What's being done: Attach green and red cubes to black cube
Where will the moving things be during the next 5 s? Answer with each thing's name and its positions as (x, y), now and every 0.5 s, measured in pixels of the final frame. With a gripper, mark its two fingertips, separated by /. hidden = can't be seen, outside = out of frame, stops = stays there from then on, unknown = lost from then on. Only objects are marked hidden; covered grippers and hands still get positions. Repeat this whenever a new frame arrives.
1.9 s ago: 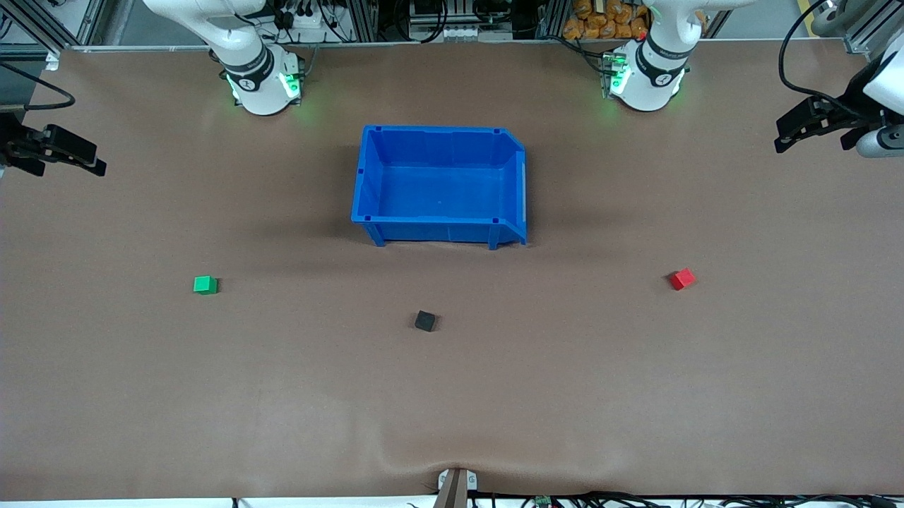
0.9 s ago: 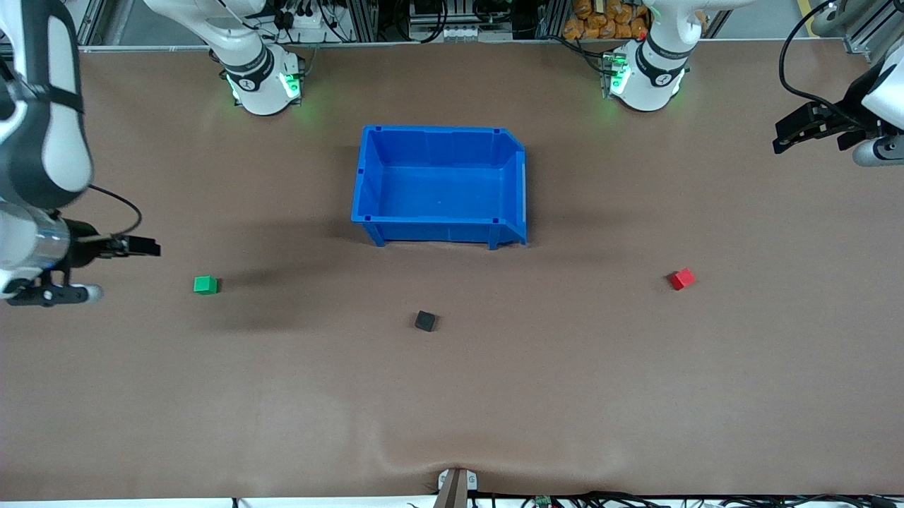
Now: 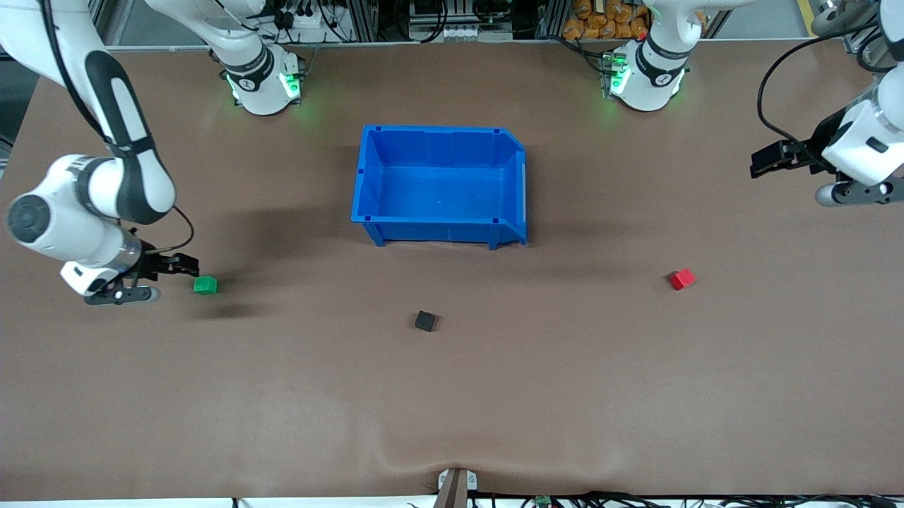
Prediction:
green cube: (206, 285) (206, 285) (205, 286) (203, 286) (204, 296) (206, 308) hidden hidden hidden hidden hidden
red cube: (682, 279) (682, 279) (682, 279) (682, 279) (682, 279) (682, 279) (682, 280) (681, 281) (681, 282) (674, 290) (654, 302)
robot's left gripper: (758, 176)/(814, 171) (740, 211)/(787, 201) (711, 235)/(750, 217) (686, 259)/(717, 235) (677, 276)/(705, 252) (681, 288)/(708, 265) (680, 293)/(704, 272) (680, 292)/(700, 275) (685, 289)/(696, 280) (680, 298)/(691, 287) (658, 312)/(667, 299)
robot's right gripper: (157, 277)/(195, 273) (177, 280)/(213, 277) (179, 282)/(215, 279) (191, 283)/(210, 281) (194, 288)/(209, 284) (199, 315)/(211, 303) (286, 329)/(292, 313) (371, 315)/(373, 299) (385, 310)/(388, 294) (399, 313)/(402, 297) (402, 322)/(407, 307)

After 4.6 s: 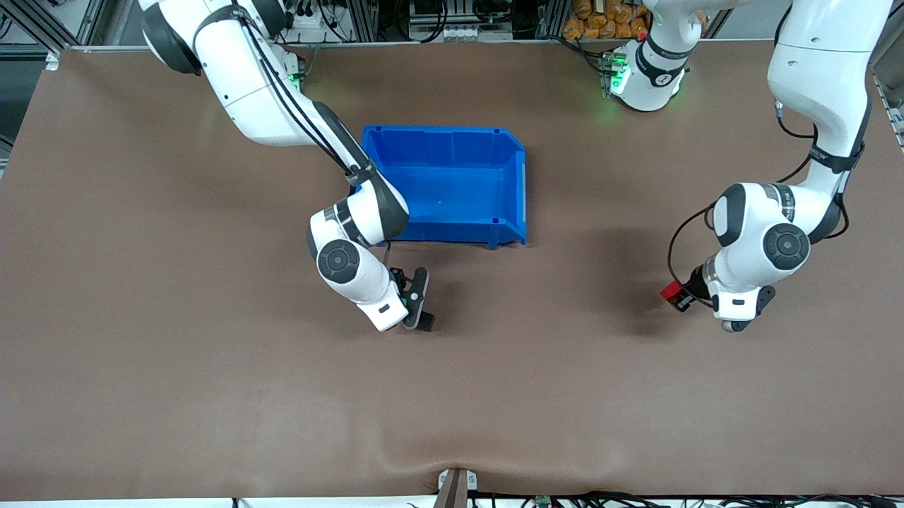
red cube: (672, 292) (650, 304) (615, 309) (554, 310) (517, 316) (481, 321) (455, 322) (446, 322) stops
robot's left gripper: (678, 301)/(688, 290) (656, 314)/(664, 301) (623, 318)/(629, 304) (563, 319)/(567, 304) (513, 326)/(517, 311) (487, 329)/(492, 314) (457, 332)/(461, 317) (453, 331)/(457, 317) (448, 329)/(452, 315) (448, 328)/(452, 314) (450, 330)/(456, 306)
robot's right gripper: (400, 315)/(403, 300) (403, 322)/(407, 307) (400, 330)/(405, 300) (398, 334)/(403, 297) (307, 354)/(325, 314) (178, 353)/(219, 320) (99, 280)/(150, 264) (88, 213)/(141, 207) (83, 214)/(138, 208) (73, 203)/(128, 203) (73, 199)/(128, 200)

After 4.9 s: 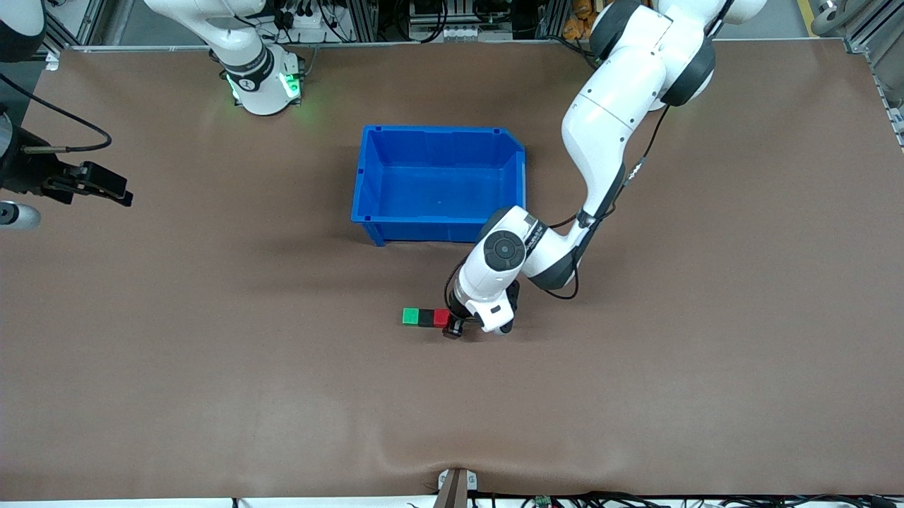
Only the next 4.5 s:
robot's left gripper: (450, 329)/(455, 308) (455, 338)/(463, 302) (492, 343)/(505, 303) (578, 326)/(601, 286) (658, 262)/(697, 233) (713, 215)/(762, 193) (762, 200)/(817, 182) (777, 189)/(840, 178) (774, 157)/(835, 146) (764, 154)/(824, 145)
robot's right gripper: (74, 199)/(129, 201) (52, 189)/(108, 189) (63, 186)/(119, 184) (62, 186)/(118, 184) (58, 183)/(114, 182) stops

